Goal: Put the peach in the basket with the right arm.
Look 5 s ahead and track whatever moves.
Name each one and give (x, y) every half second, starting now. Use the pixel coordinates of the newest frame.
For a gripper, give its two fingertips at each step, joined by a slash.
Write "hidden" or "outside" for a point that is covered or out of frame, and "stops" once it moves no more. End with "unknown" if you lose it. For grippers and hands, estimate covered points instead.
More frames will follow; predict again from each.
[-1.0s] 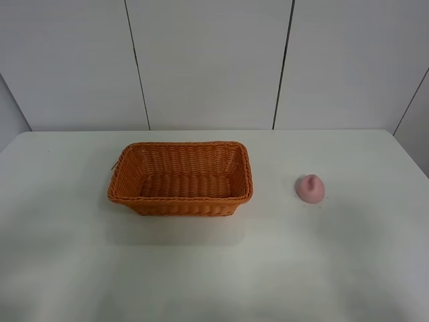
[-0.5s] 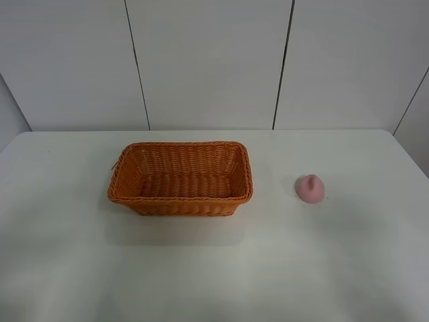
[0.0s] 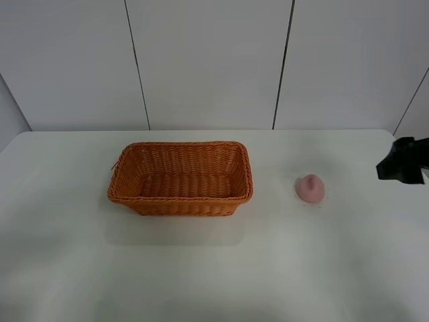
pink peach: (310, 188) (310, 188) (310, 188) (310, 188) (310, 188) (311, 188) (315, 147) (316, 115) (271, 119) (208, 143) (188, 168)
black robot gripper: (379, 178)/(424, 183) (324, 162)/(369, 160) (310, 175)/(352, 172) (296, 187)/(335, 183) (294, 187)/(332, 184) (299, 189)/(326, 187) (308, 148)/(321, 146) (312, 116)/(316, 114) (267, 119)/(271, 117) (204, 144)/(208, 142) (178, 164)/(195, 157)

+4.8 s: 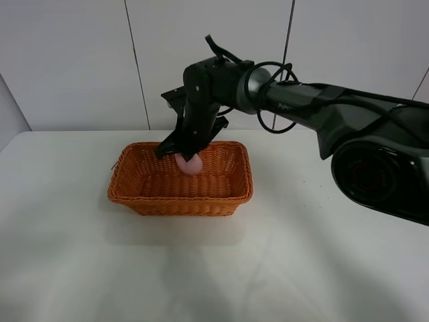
pink peach: (188, 160) (188, 176) stops
black robot gripper: (185, 161)/(188, 160) (170, 168)/(202, 154) (157, 122)/(198, 107) (233, 105)/(273, 98) (295, 93)/(334, 93) (312, 96)/(353, 96) (339, 97)/(390, 97) (384, 188)/(423, 188) (413, 258)/(428, 260) outside outside

